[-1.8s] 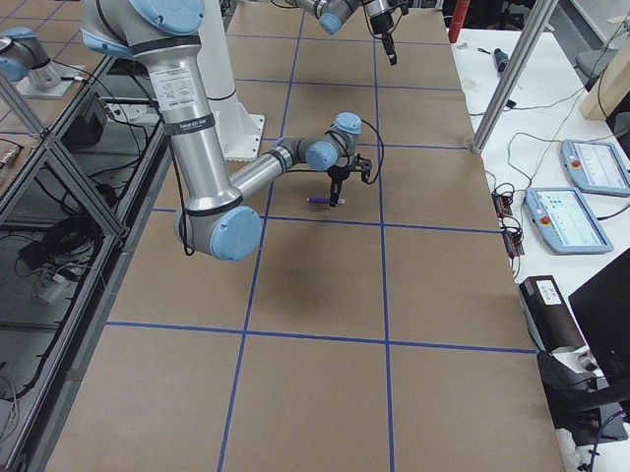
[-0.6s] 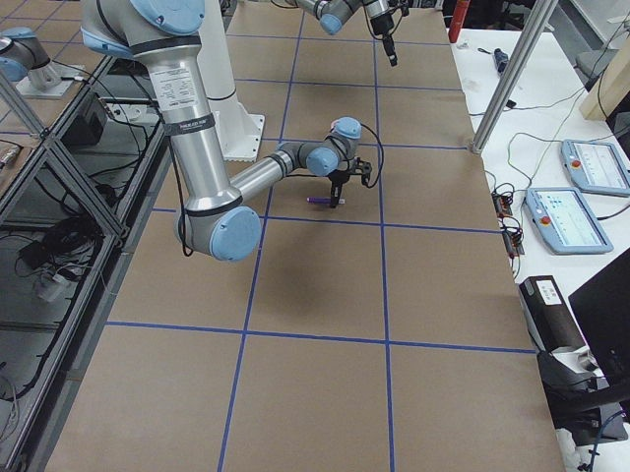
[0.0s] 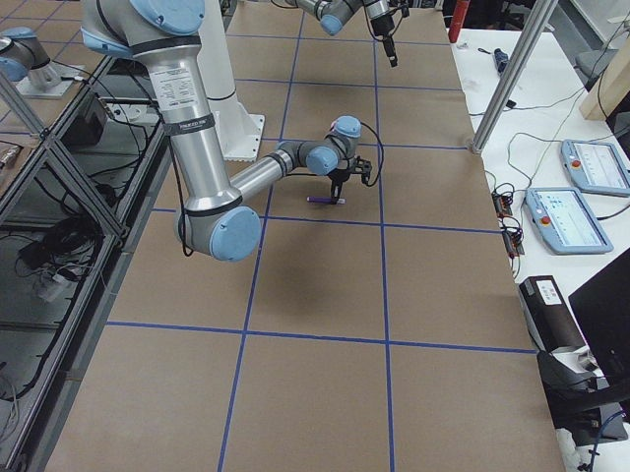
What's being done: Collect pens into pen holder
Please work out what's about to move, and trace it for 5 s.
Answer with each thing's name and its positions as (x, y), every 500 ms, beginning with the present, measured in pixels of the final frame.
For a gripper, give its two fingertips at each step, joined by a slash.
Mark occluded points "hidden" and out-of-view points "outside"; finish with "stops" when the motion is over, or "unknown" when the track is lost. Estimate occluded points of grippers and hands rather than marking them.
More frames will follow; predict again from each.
purple pen: (326, 200) (327, 190) (341, 163) (357, 134) (366, 114) (357, 115) (349, 115) (345, 120) (344, 130) (343, 135) (343, 137)
robot's left gripper: (395, 64)/(395, 68) (396, 64)/(395, 68) (401, 60)/(400, 66) (406, 56)/(405, 62) (406, 54)/(405, 61) (405, 53)/(403, 61) (405, 54)/(403, 62) (405, 54)/(403, 62) (405, 54)/(403, 62) (405, 53)/(403, 61) (406, 41)/(405, 48)
robot's right gripper: (333, 199)/(333, 204) (334, 191)/(334, 195) (351, 162)/(351, 166) (372, 124)/(373, 128) (371, 101)/(373, 106) (364, 90)/(366, 94) (360, 99)/(362, 102) (353, 108)/(355, 111) (351, 107)/(355, 113) (345, 90)/(357, 108) (358, 101)/(367, 121)

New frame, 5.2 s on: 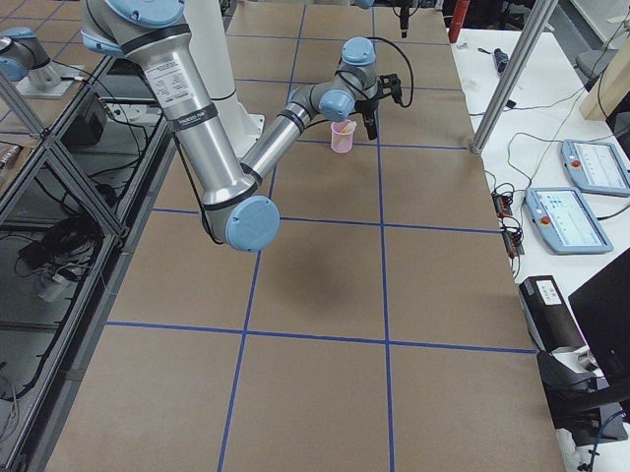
robot's left gripper: (405, 31)/(404, 39) (393, 10)/(388, 22) outside/(383, 2) outside outside outside stops
robot's right gripper: (367, 117)/(372, 139) (380, 160)/(379, 181) (396, 208)/(398, 234) (384, 243)/(385, 273) (377, 270)/(376, 302) (365, 301)/(365, 337) (353, 316)/(351, 354) (341, 305)/(336, 341) stops

